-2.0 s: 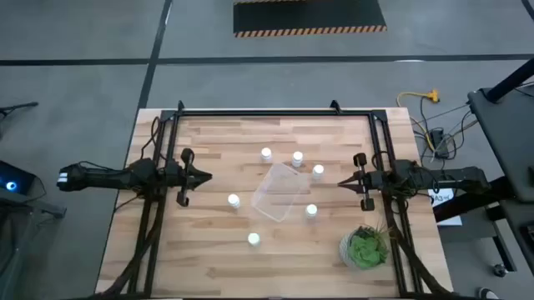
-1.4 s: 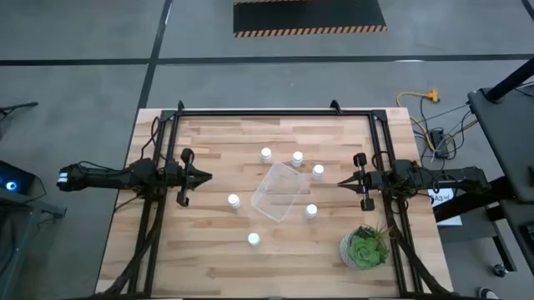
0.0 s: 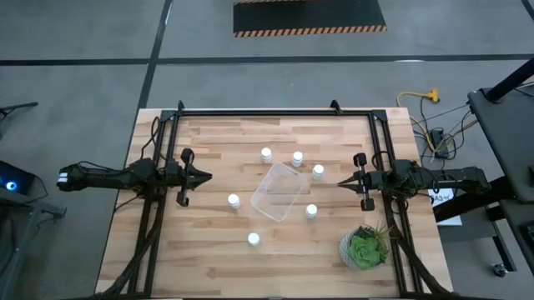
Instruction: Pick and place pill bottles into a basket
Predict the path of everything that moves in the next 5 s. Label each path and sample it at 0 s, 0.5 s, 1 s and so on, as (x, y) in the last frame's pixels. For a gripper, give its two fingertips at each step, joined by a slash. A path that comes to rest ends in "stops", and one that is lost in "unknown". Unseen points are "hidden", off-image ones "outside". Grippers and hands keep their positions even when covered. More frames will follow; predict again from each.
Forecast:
robot's left gripper: (214, 178)/(214, 178) (214, 178)/(214, 178) (214, 178)/(214, 178) (214, 178)/(214, 178) (214, 178)/(214, 178) (214, 178)/(214, 178) (214, 178)/(214, 178) (214, 178)/(214, 178) (208, 172)/(208, 172) (195, 164)/(195, 164) (192, 160)/(192, 160)
robot's right gripper: (338, 185)/(338, 185) (338, 185)/(338, 185) (338, 185)/(338, 185) (338, 185)/(338, 185) (338, 185)/(338, 185) (338, 185)/(338, 185) (338, 185)/(338, 185) (338, 185)/(338, 185) (345, 178)/(345, 178) (356, 161)/(356, 161) (356, 161)/(356, 161)

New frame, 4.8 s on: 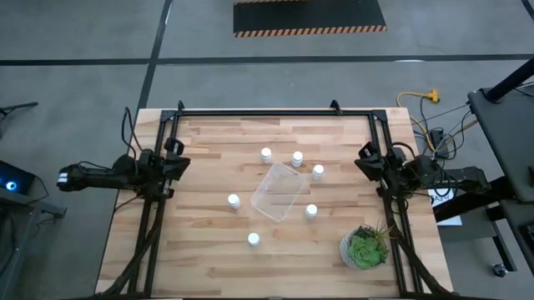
robot's left gripper: (194, 162)/(194, 162) (198, 156)/(198, 156) (209, 147)/(209, 147) (237, 153)/(237, 153) (241, 155)/(241, 155) (235, 146)/(235, 146) (236, 141)/(237, 145) (240, 140)/(242, 148) (240, 138)/(244, 150) stops
robot's right gripper: (355, 161)/(355, 161) (359, 153)/(359, 152) (358, 139)/(358, 138) (333, 147)/(333, 147) (325, 152)/(325, 152) (330, 148)/(330, 148) (328, 146)/(329, 144) (326, 149)/(329, 143) (321, 155)/(327, 147) (318, 162)/(325, 153) (318, 167)/(325, 155)

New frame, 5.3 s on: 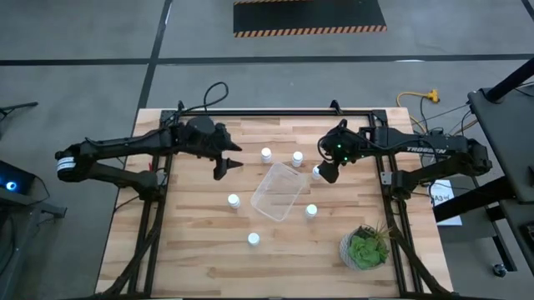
white pill bottle: (318, 172) (318, 172) (318, 172) (318, 172) (318, 172) (318, 172) (318, 172) (316, 173) (315, 173) (312, 169) (302, 160)
robot's right gripper: (318, 167)/(324, 156) (317, 172)/(323, 160) (316, 178)/(321, 166) (313, 176)/(319, 165) (315, 173)/(320, 163) (314, 175)/(320, 164) (314, 178)/(319, 165) (313, 181)/(319, 168) (312, 180)/(318, 167) (313, 176)/(316, 170) (304, 162)/(307, 155)

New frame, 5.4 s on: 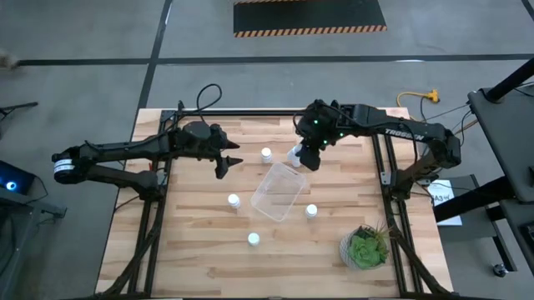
white pill bottle: (295, 153) (292, 168) (290, 172) (288, 176) (287, 178) (289, 181) stops
robot's right gripper: (297, 155)/(299, 148) (291, 172)/(292, 166) (290, 182)/(292, 176) (290, 183)/(291, 176) (288, 185)/(290, 178) (291, 185)/(292, 179) stops

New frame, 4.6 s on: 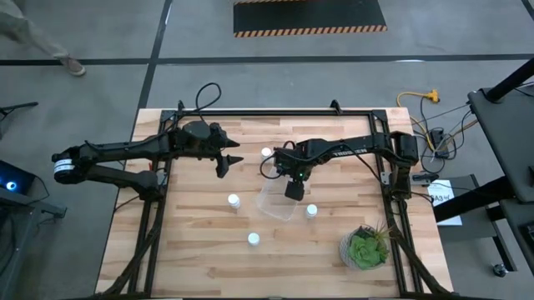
robot's right gripper: (292, 189)/(294, 180) (292, 189)/(294, 180) (292, 190)/(295, 180) (292, 191)/(295, 177) (287, 183)/(290, 169) (295, 178)/(298, 164) (308, 193)/(309, 179) (313, 207)/(314, 193) (311, 216)/(312, 201) (308, 206)/(310, 192) (306, 173)/(310, 162)

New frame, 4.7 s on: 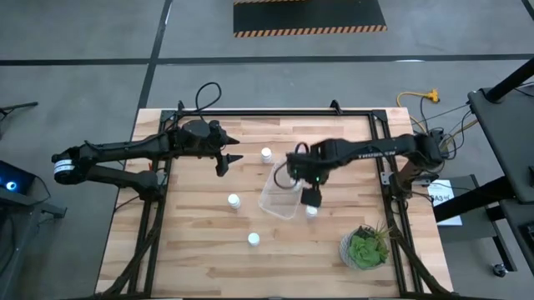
robot's right gripper: (307, 195)/(310, 182) (305, 163)/(310, 152) (298, 163)/(303, 152) (294, 160)/(300, 150) (293, 158)/(299, 148) (292, 159)/(298, 149) (294, 161)/(301, 152) (294, 162)/(300, 153) stops

